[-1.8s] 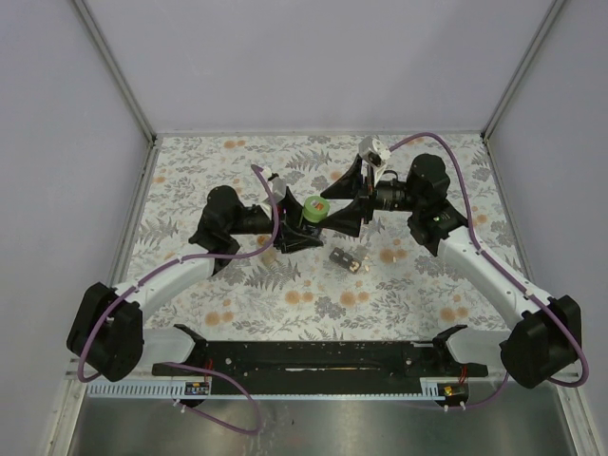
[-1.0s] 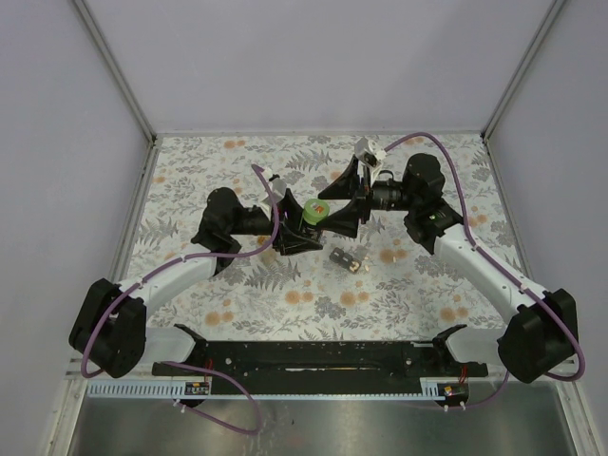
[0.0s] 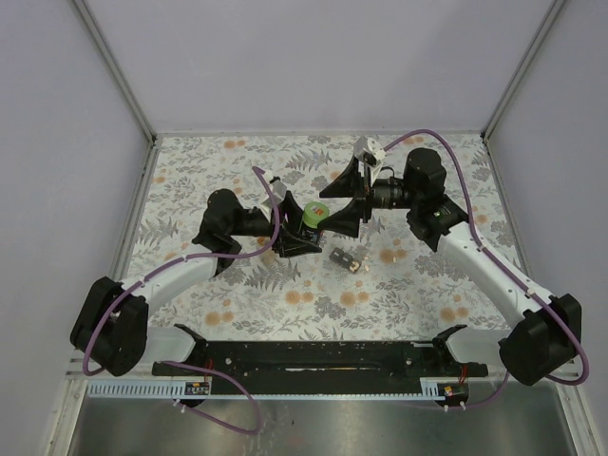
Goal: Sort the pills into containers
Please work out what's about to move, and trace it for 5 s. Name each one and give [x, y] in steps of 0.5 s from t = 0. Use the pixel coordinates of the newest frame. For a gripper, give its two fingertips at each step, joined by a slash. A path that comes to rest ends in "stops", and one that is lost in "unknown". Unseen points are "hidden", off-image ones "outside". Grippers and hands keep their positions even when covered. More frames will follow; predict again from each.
green pill bottle: [313, 219] [314, 221] [315, 221] [315, 220] [312, 212] [308, 204] [305, 199] [310, 208] [313, 216] stops
robot's left gripper: [325, 232]/[323, 248] [326, 233]/[324, 250] [327, 236]/[325, 252] [327, 232]/[326, 248] [319, 217]/[325, 231] [309, 207]/[320, 219] [311, 206]/[321, 220] [320, 219]/[323, 234] [323, 227]/[323, 243] stops
robot's right gripper: [317, 224]/[319, 195] [313, 226]/[313, 198] [313, 226]/[312, 200] [311, 222]/[311, 205] [305, 206]/[311, 193] [301, 196]/[313, 187] [302, 205]/[321, 186] [314, 215]/[321, 189] [314, 223]/[314, 195] [310, 227]/[309, 200] [310, 227]/[309, 199]

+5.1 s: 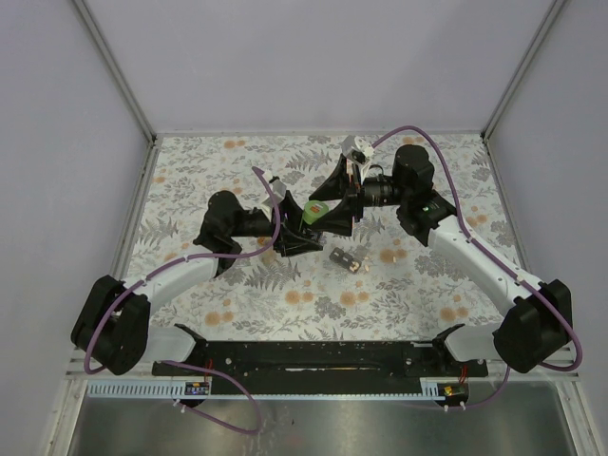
green pill bottle: [313, 218] [313, 213] [311, 208] [309, 204] [307, 201] [305, 198] [308, 197] [337, 192] [371, 186] [371, 188] [367, 182]
robot's left gripper: [324, 230]/[323, 245] [325, 229]/[324, 244] [320, 215]/[326, 229] [312, 210]/[322, 222] [303, 205]/[316, 216] [303, 205]/[316, 216] [296, 197]/[317, 215] [294, 192]/[317, 213] stops
robot's right gripper: [310, 226]/[309, 199] [309, 221]/[309, 204] [304, 208]/[309, 194] [300, 201]/[310, 190] [299, 197]/[312, 188] [300, 197]/[313, 188] [305, 196]/[318, 186] [335, 181]/[351, 173] [370, 174]/[387, 168] [365, 182]/[380, 176] [360, 175]/[375, 167]

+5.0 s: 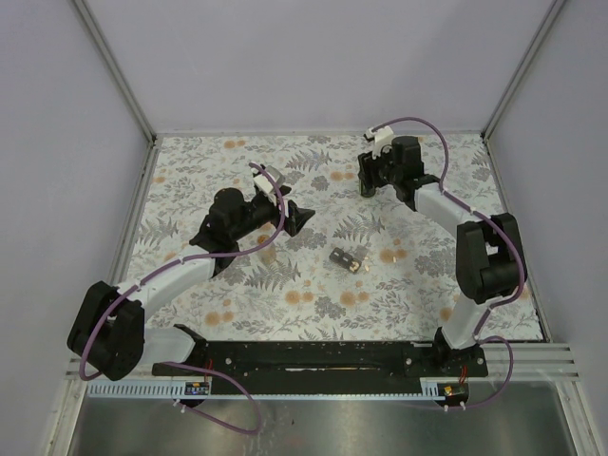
green pill bottle: [367, 181] [361, 188] [356, 191] [353, 192] stops
robot's left gripper: [291, 189]/[314, 210] [292, 190]/[314, 210] [291, 189]/[313, 210] [291, 189]/[313, 210] [292, 190]/[314, 211] [292, 190]/[314, 211] [293, 190]/[314, 211] [291, 189]/[312, 210] [278, 180]/[300, 197] [277, 184]/[297, 205] [279, 191]/[298, 212]
robot's right gripper: [360, 175]/[375, 167] [354, 184]/[366, 174] [344, 185]/[352, 172] [344, 192]/[350, 179] [345, 193]/[350, 180] [346, 195]/[352, 180] [348, 203]/[356, 184] [349, 191]/[363, 171] [360, 197]/[382, 178] [368, 239]/[387, 220] [358, 263]/[373, 242]

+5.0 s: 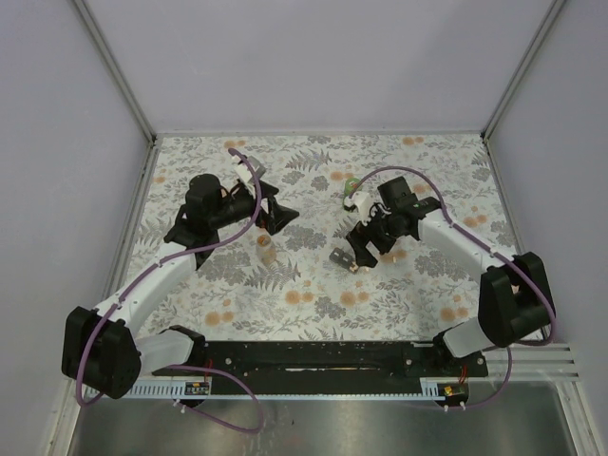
robot's left gripper: [279, 191]/[298, 212] [301, 210]/[316, 231] [315, 228]/[332, 247] [315, 234]/[333, 253] stops
robot's right gripper: [358, 263]/[373, 242] [358, 268]/[372, 245] [360, 271]/[374, 245] [358, 273]/[370, 248] [355, 272]/[367, 247] [355, 272]/[366, 248] [351, 276]/[362, 251] [355, 275]/[367, 251] stops

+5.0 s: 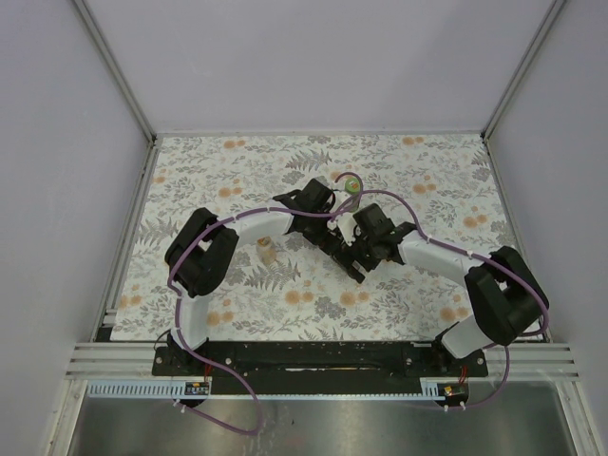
robot's left gripper: [316, 237]/[337, 253] [317, 238]/[338, 252] [316, 237]/[338, 252] [311, 231]/[327, 251] [319, 233]/[315, 261] [337, 239]/[320, 264] [345, 247]/[328, 268] [344, 250]/[329, 267] [344, 252]/[331, 266] [343, 255]/[334, 265] [344, 252]/[337, 263]
robot's right gripper: [351, 275]/[367, 253] [351, 272]/[367, 253] [351, 271]/[367, 251] [354, 255]/[371, 235] [369, 247]/[388, 235] [369, 246]/[387, 237] [377, 247]/[396, 242] [379, 249]/[397, 244] [379, 249]/[396, 244] [378, 250]/[394, 245] [376, 244]/[391, 239]

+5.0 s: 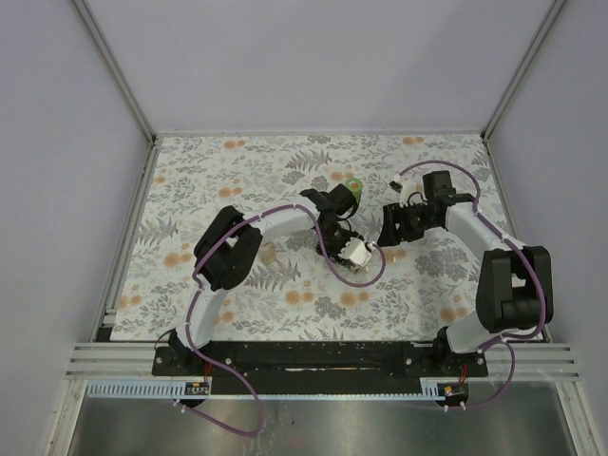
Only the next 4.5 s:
small grey pill organizer: [351, 259] [352, 257] [353, 255] [354, 253] [354, 251] [355, 250] [355, 248] [355, 246] stops
robot's left gripper: [344, 252]/[336, 263] [344, 250]/[337, 261] [344, 250]/[338, 261] [344, 246]/[339, 258] [344, 245]/[340, 257] [343, 245]/[340, 257] [342, 244]/[340, 256] stops
robot's right gripper: [377, 245]/[392, 241] [371, 241]/[383, 236] [367, 248]/[377, 243] [365, 245]/[375, 242] [372, 234]/[382, 233] [372, 229]/[380, 229] [367, 233]/[375, 233] [365, 238]/[373, 238] [365, 242]/[371, 242] [363, 244]/[370, 244]

